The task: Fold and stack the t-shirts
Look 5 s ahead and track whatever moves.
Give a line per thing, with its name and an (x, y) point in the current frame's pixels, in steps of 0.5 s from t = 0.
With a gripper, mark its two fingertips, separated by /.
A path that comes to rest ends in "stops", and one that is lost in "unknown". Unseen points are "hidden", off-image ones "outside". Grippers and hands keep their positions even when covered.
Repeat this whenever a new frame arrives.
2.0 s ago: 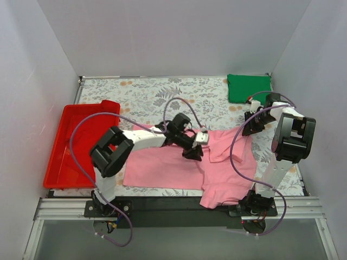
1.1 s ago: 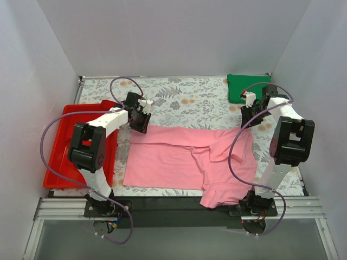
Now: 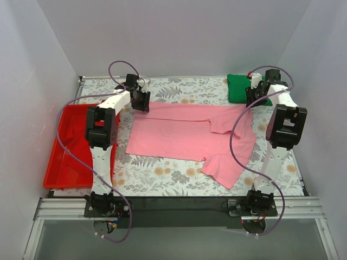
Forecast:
robot's left gripper: (144, 110)/(149, 111) (140, 120)/(146, 126) (136, 144)/(141, 150) (134, 145)/(140, 150) (133, 146)/(137, 151) (130, 149)/(131, 154) (129, 156)/(129, 159) (130, 152)/(130, 157) (132, 151)/(131, 155) (130, 158)/(130, 159) (131, 146)/(131, 147)
robot's right gripper: (247, 107)/(251, 105) (241, 130)/(245, 125) (236, 168)/(237, 164) (237, 171)/(239, 167) (240, 169)/(240, 169) (240, 168)/(240, 168) (241, 167)/(241, 167) (241, 167)/(241, 167) (242, 167)/(242, 167) (243, 165)/(243, 165) (244, 149)/(244, 149)

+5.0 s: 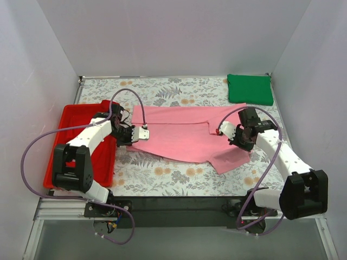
pink t-shirt: (193, 134) (193, 127) (193, 125) (193, 125) (193, 125) (193, 125) (193, 125) (193, 125) (193, 125) (196, 133) (196, 133)
robot's left gripper: (131, 145)/(131, 146) (131, 132)/(131, 133) (133, 125)/(133, 126) (133, 124)/(133, 125) (133, 126)/(133, 127) (131, 115)/(135, 120) (128, 131)/(135, 135) (128, 135)/(136, 139) (133, 140)/(134, 140) (133, 145)/(136, 147) (174, 128)/(180, 134)
robot's right gripper: (244, 148)/(244, 148) (244, 131)/(244, 131) (244, 125)/(244, 125) (241, 119)/(241, 119) (239, 117)/(239, 117) (242, 112)/(245, 107) (249, 136)/(252, 134) (248, 139)/(251, 137) (255, 144)/(255, 144) (258, 151)/(261, 149) (252, 138)/(256, 137)

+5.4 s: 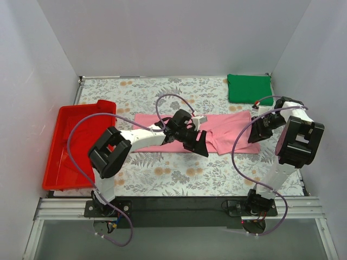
robot's left gripper: (201, 153)/(208, 155) (209, 156)/(216, 157) (215, 158)/(221, 158) (218, 156)/(222, 155) (220, 155)/(222, 155) (220, 155)/(220, 155) (220, 147)/(221, 147) (217, 149)/(222, 147) (219, 155)/(224, 153) (222, 153)/(225, 152) (225, 150)/(226, 150)
robot's right gripper: (248, 142)/(251, 142) (248, 145)/(251, 145) (250, 145)/(252, 145) (249, 145)/(251, 145) (249, 145)/(249, 145) (248, 142)/(248, 142) (248, 136)/(248, 136) stops

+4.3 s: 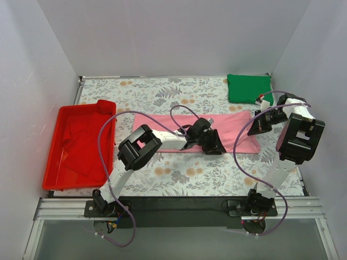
pink t-shirt: (196, 133) (196, 133) (196, 133) (196, 133) (196, 133) (196, 133) (196, 133) (191, 134) (182, 137) (182, 137) (177, 136)
robot's left gripper: (221, 153)/(226, 152) (223, 153)/(223, 152) (223, 144)/(224, 144) (218, 127)/(218, 127) (211, 121)/(211, 121) (190, 126)/(196, 124) (157, 131)/(162, 135) (147, 142)/(151, 146) (145, 160)/(148, 163) (157, 137)/(159, 141) (150, 138)/(152, 141)
robot's right gripper: (248, 134)/(248, 134) (248, 135)/(248, 135) (247, 135)/(247, 135) (245, 127)/(245, 127) (243, 120)/(244, 120) (242, 128)/(243, 128) (242, 139)/(243, 139) (245, 138)/(245, 138) (233, 118)/(233, 118) (233, 116)/(233, 116) (222, 131)/(222, 131)

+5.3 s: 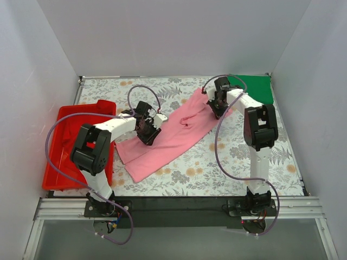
pink t-shirt: (174, 135) (179, 138) (184, 141) (186, 140) (185, 138) (184, 132) stops
robot's left gripper: (149, 143)/(152, 146) (159, 154)/(162, 155) (176, 165)/(179, 166) (172, 121)/(176, 122) (170, 115)/(173, 115) (166, 108)/(170, 108) (164, 99)/(175, 98) (152, 77)/(164, 91) (164, 171)/(164, 184) (168, 169)/(168, 181) (169, 173)/(169, 174)
robot's right gripper: (217, 119)/(217, 119) (202, 95)/(202, 95) (201, 93)/(201, 93) (202, 96)/(203, 96) (197, 107)/(197, 107) (195, 103)/(195, 103) (192, 98)/(199, 92) (203, 86)/(214, 67) (205, 176)/(203, 167) (204, 178)/(203, 173) (199, 171)/(199, 171)

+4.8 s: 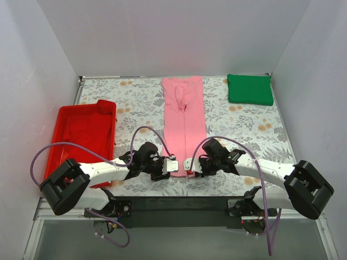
pink t-shirt: (185, 127) (184, 132) (183, 126) (183, 120) (183, 117) (183, 116) (183, 116) (183, 116) (183, 116) (182, 113) (181, 110)
robot's left gripper: (169, 171)/(169, 178) (169, 183)/(169, 184) (168, 156)/(168, 157) (168, 125)/(168, 126) (167, 117)/(168, 118) (165, 114)/(167, 118) (159, 115)/(162, 123) (167, 141)/(168, 149) (166, 143)/(167, 149) (167, 142)/(167, 143) (165, 122)/(166, 124)
robot's right gripper: (200, 173)/(199, 170) (201, 181)/(201, 181) (199, 159)/(199, 159) (198, 129)/(198, 129) (196, 118)/(196, 118) (196, 118)/(196, 116) (200, 114)/(201, 110) (201, 148)/(200, 144) (200, 148)/(200, 145) (202, 146)/(202, 146) (203, 123)/(203, 123)

